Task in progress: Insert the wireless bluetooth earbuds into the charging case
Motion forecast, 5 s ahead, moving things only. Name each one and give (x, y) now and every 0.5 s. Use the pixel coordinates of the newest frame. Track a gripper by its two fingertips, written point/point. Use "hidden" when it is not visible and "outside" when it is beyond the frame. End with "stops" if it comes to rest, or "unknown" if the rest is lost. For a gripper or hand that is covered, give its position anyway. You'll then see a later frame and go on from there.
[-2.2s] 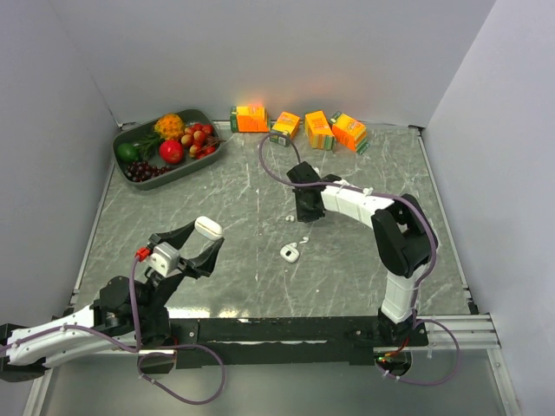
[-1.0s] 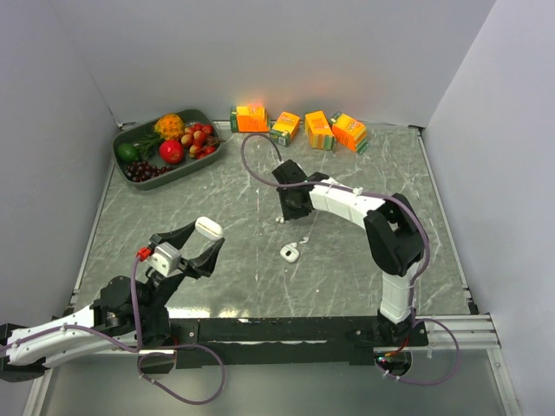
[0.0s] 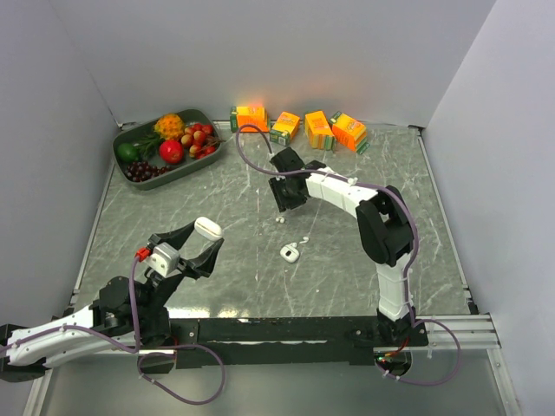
robot's right gripper: (281, 211)/(291, 208) (278, 221)/(288, 218) (279, 224)/(289, 219) (281, 220)/(292, 216) (281, 213)/(292, 210) (284, 208)/(294, 205) (283, 214)/(292, 211) (280, 218)/(289, 215) (280, 221)/(290, 218) (283, 212)/(294, 209) (284, 212)/(295, 210)

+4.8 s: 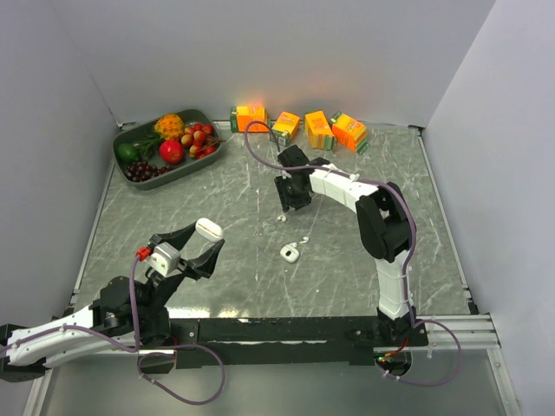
white oval charging case: (209, 230) (209, 230) (209, 230) (209, 230) (209, 230) (210, 230) (217, 232) (232, 235) (237, 236) stops
white earbud: (282, 218) (282, 218) (282, 218) (282, 220) (280, 222) (278, 206) (273, 195) (258, 214) (240, 236) (229, 247) hidden
robot's left gripper: (201, 223)/(223, 239) (201, 223)/(223, 239) (201, 223)/(223, 239) (201, 223)/(223, 239) (201, 223)/(223, 239) (201, 223)/(223, 239) (206, 223)/(228, 240) (226, 226)/(246, 246) (230, 227)/(250, 247) (232, 229)/(251, 251) (230, 231)/(248, 253)
robot's right gripper: (285, 211)/(296, 208) (284, 215)/(295, 212) (280, 219)/(291, 216) (279, 221)/(285, 219) (278, 222)/(281, 221) (281, 214)/(285, 214) (271, 196)/(274, 195) (261, 215)/(264, 212) (244, 241)/(246, 238) (231, 248)/(233, 245) (232, 240)/(235, 238)

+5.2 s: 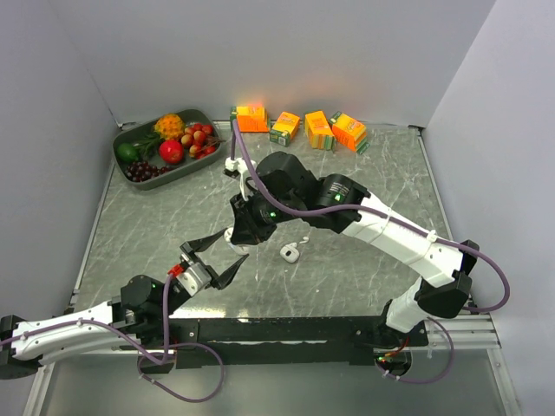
white oval charging case: (237, 241) (236, 241) (236, 240) (235, 239) (234, 237) (233, 236) (231, 234) (228, 232) stops
white earbud: hidden hidden hidden hidden hidden hidden hidden hidden (232, 211) (241, 205) (249, 201)
robot's left gripper: (230, 231)/(248, 253) (229, 232)/(247, 254) (228, 231)/(246, 253) (226, 229)/(245, 251) (225, 228)/(244, 250) (223, 227)/(242, 248) (221, 225)/(242, 245) stops
robot's right gripper: (233, 239)/(236, 236) (239, 234)/(242, 232) (241, 231)/(243, 229) (237, 226)/(239, 224) (233, 230)/(235, 227) (232, 224)/(235, 222) (227, 224)/(230, 222) (230, 220)/(233, 219) (234, 214)/(238, 213) (252, 204)/(255, 203) (249, 210)/(251, 209)

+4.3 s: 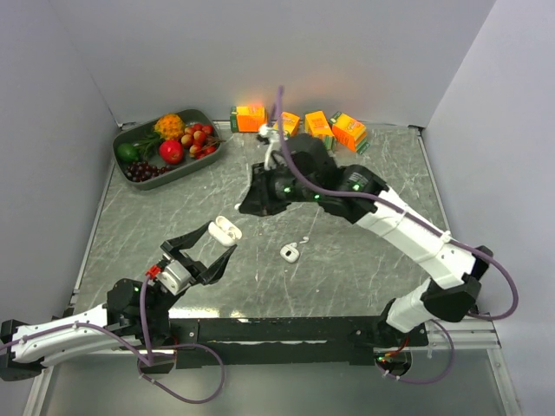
white earbud: (238, 206) (246, 202) (255, 198) (261, 206) (267, 217) (269, 229) stops
robot's left gripper: (214, 223)/(235, 244) (217, 223)/(238, 243) (221, 223)/(242, 242) (227, 225)/(247, 244) (214, 226)/(235, 245) (213, 226)/(233, 245) (212, 227)/(233, 246) (213, 228)/(233, 247) (216, 227)/(236, 248) (224, 228)/(243, 250) (224, 229)/(243, 250)
robot's right gripper: (242, 208)/(245, 207) (248, 209)/(251, 208) (259, 199)/(262, 199) (262, 206)/(265, 206) (270, 219)/(273, 219) (266, 228)/(269, 228) (269, 234)/(275, 233) (269, 220)/(282, 220) (251, 204)/(262, 208) (236, 213)/(246, 212) (234, 220)/(243, 219)

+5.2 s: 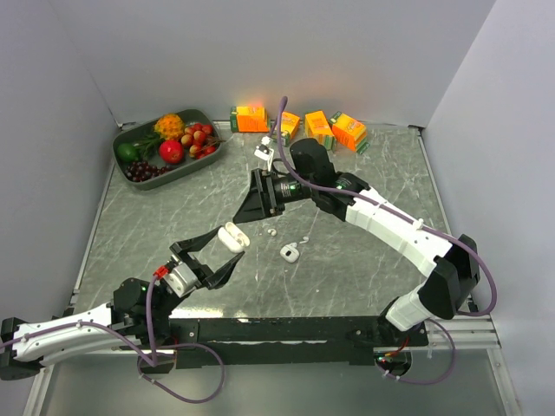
white oval charging case: (233, 237) (233, 237) (233, 237) (235, 237) (237, 236) (242, 230) (255, 216) (264, 209) hidden hidden hidden
robot's left gripper: (224, 229)/(243, 250) (224, 229)/(243, 250) (224, 228)/(243, 250) (225, 229)/(243, 252) (227, 227)/(245, 249) (225, 224)/(248, 247) (220, 223)/(248, 246) (219, 212)/(245, 236) (232, 211)/(256, 232) (246, 205)/(262, 229) (254, 204)/(268, 230)
robot's right gripper: (233, 221)/(242, 219) (231, 221)/(242, 220) (233, 227)/(235, 226) (236, 229)/(236, 229) (238, 226)/(238, 226) (242, 216)/(242, 216) (252, 204)/(252, 204) (270, 194)/(270, 194) (275, 191)/(275, 191) (278, 202)/(278, 202) (274, 208)/(274, 208)

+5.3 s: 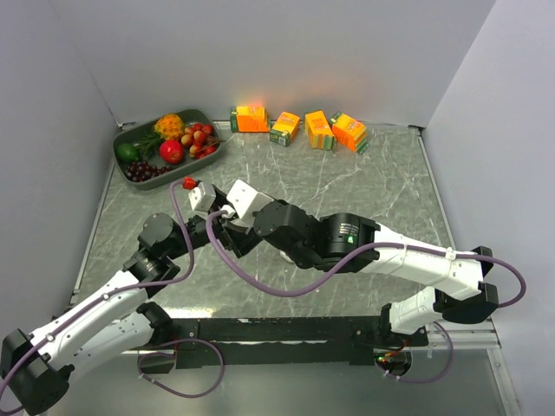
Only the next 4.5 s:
robot's left gripper: (259, 206)/(271, 230) (265, 215)/(271, 233) (268, 221)/(270, 231) (264, 223)/(267, 232) (257, 225)/(260, 233) (251, 225)/(254, 234) (247, 233)/(250, 243) (246, 237)/(249, 248) (244, 238)/(247, 249) (241, 239)/(243, 250)
robot's right gripper: (271, 209)/(271, 209) (268, 211)/(268, 211) (268, 210)/(268, 210) (265, 212)/(265, 212) (256, 221)/(262, 211) (253, 231)/(264, 211) (251, 233)/(261, 214) (251, 230)/(262, 211) (249, 228)/(261, 209) (247, 224)/(260, 203)

